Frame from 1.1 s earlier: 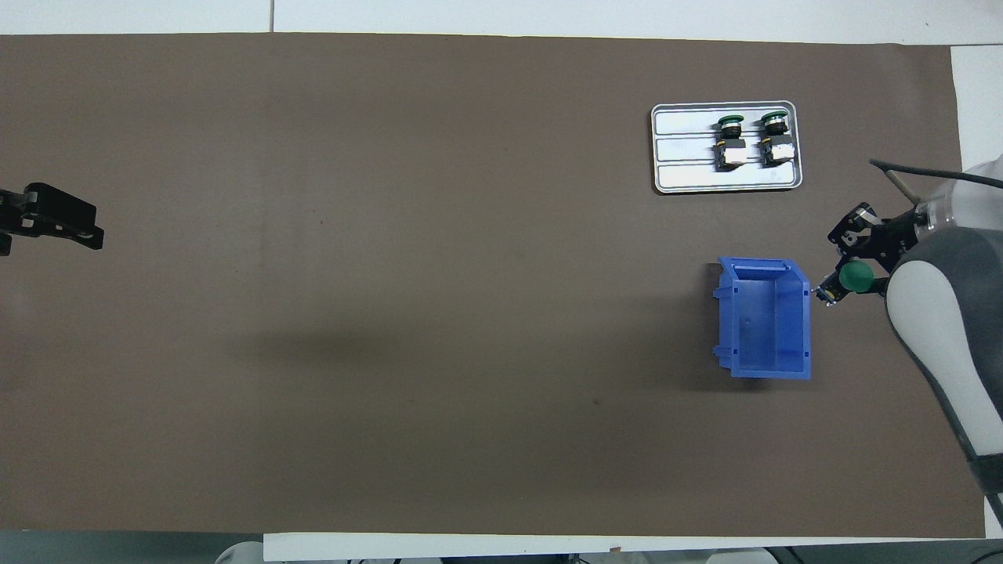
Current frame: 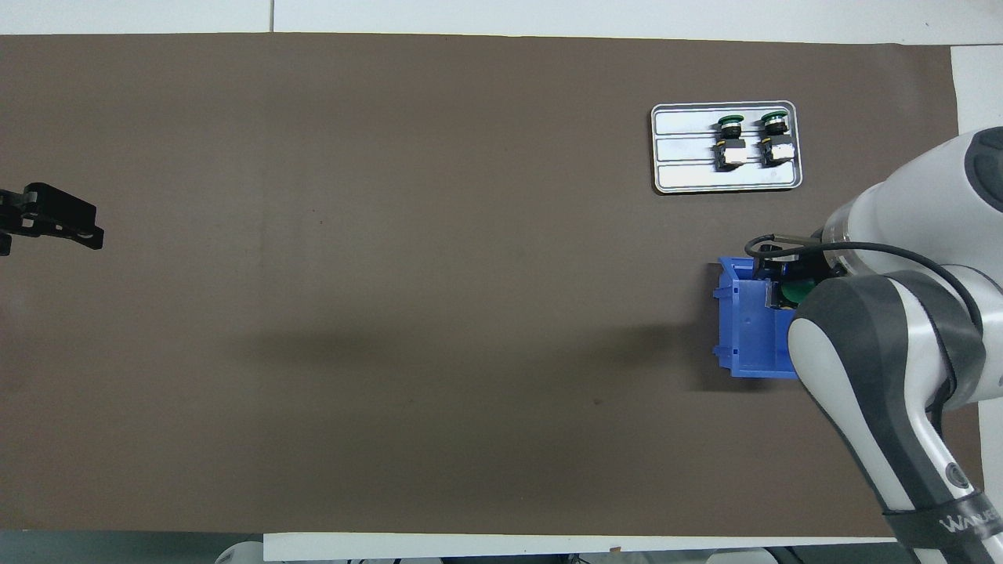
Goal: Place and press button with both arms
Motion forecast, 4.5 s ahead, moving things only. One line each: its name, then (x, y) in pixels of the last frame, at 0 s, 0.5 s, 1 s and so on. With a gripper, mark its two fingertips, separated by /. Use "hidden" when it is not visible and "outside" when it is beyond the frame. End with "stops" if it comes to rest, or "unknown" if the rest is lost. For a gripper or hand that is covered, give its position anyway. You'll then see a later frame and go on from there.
green push button: (791, 293) (791, 300) (790, 307) (798, 308) (787, 312) (780, 313) stops
robot's right gripper: (803, 285)/(774, 280) (794, 282)/(767, 284) (800, 296)/(774, 299) (803, 295)/(778, 298) (792, 297)/(767, 301) (783, 300)/(760, 303) (783, 299)/(751, 304) (787, 297)/(749, 304) (837, 282)/(777, 290) (892, 273)/(811, 263)

